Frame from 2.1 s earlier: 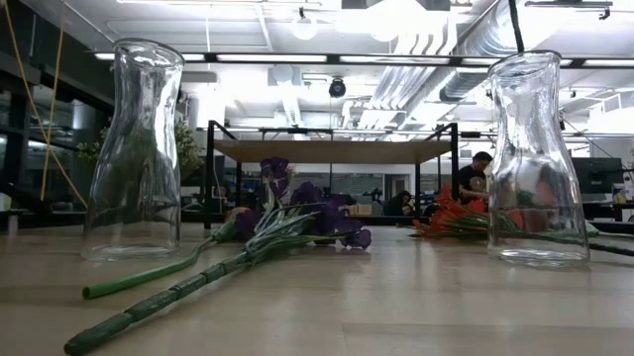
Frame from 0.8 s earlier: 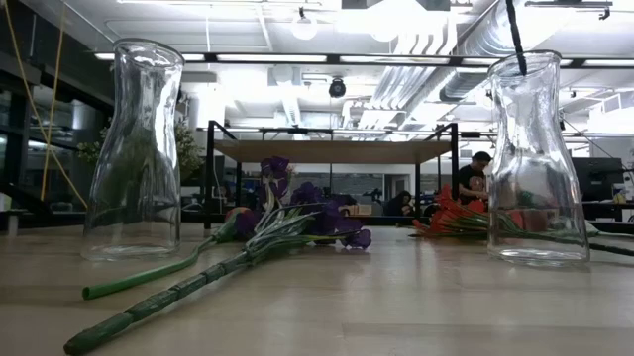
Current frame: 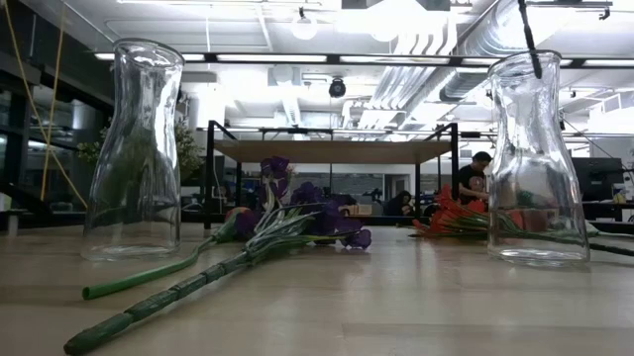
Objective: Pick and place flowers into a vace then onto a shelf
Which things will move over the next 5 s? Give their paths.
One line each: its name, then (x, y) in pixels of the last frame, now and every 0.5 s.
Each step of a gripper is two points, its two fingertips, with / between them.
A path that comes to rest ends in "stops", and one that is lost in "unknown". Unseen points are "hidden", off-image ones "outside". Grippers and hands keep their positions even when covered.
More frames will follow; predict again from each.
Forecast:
clear glass vase: (535, 163) (561, 160) (572, 159) (572, 159) (579, 155) (588, 149) (592, 144) stops
blue flower bunch with dark green stem: (528, 34) (524, 42) (526, 45) (523, 43) (532, 42) (550, 42) (560, 42) (572, 42) (577, 42) stops
right gripper: outside (593, 23)/(599, 23) (593, 25)/(599, 25) (595, 30)/(603, 32) (600, 26)/(611, 29) (604, 18)/(616, 22) outside outside outside outside outside

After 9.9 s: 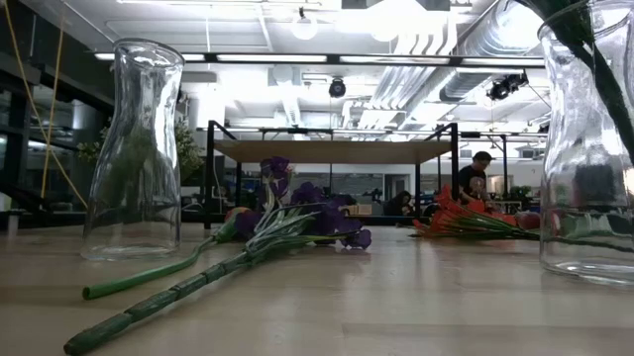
left gripper: outside outside outside outside outside outside outside outside outside (201, 36)/(232, 28) (181, 75)/(213, 74)

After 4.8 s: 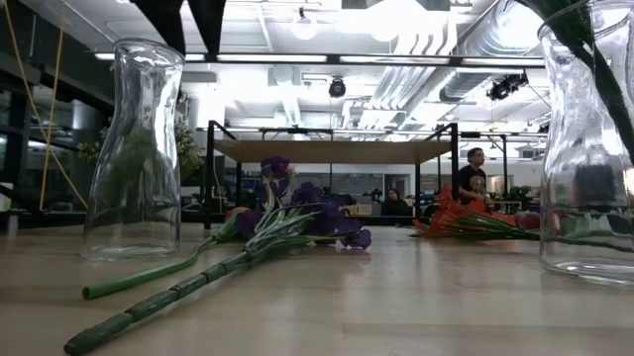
left gripper: (183, 56)/(214, 57) (178, 103)/(212, 100) (199, 161)/(235, 151) (208, 188)/(247, 180) (206, 214)/(247, 209) (198, 231)/(241, 230) (194, 238)/(227, 239) (196, 236)/(218, 237) (206, 229)/(227, 228) (208, 230)/(228, 230) (205, 237)/(227, 238)

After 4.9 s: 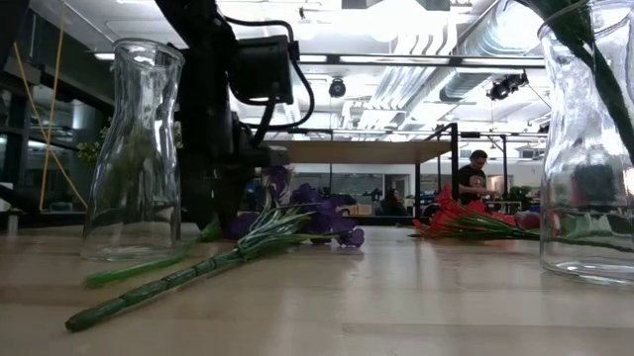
clear glass vase: (138, 156) (138, 156) (16, 140) (8, 140) (3, 140) stops
single red flower with green stem: (182, 254) (184, 252) (151, 234) (163, 203) (198, 144) (245, 55) (226, 22) hidden hidden hidden hidden
left gripper: (205, 236)/(228, 237) (207, 237)/(221, 238) (217, 228)/(224, 229) (235, 192)/(241, 193) (261, 130)/(267, 131) (284, 52)/(290, 53) outside outside outside outside outside

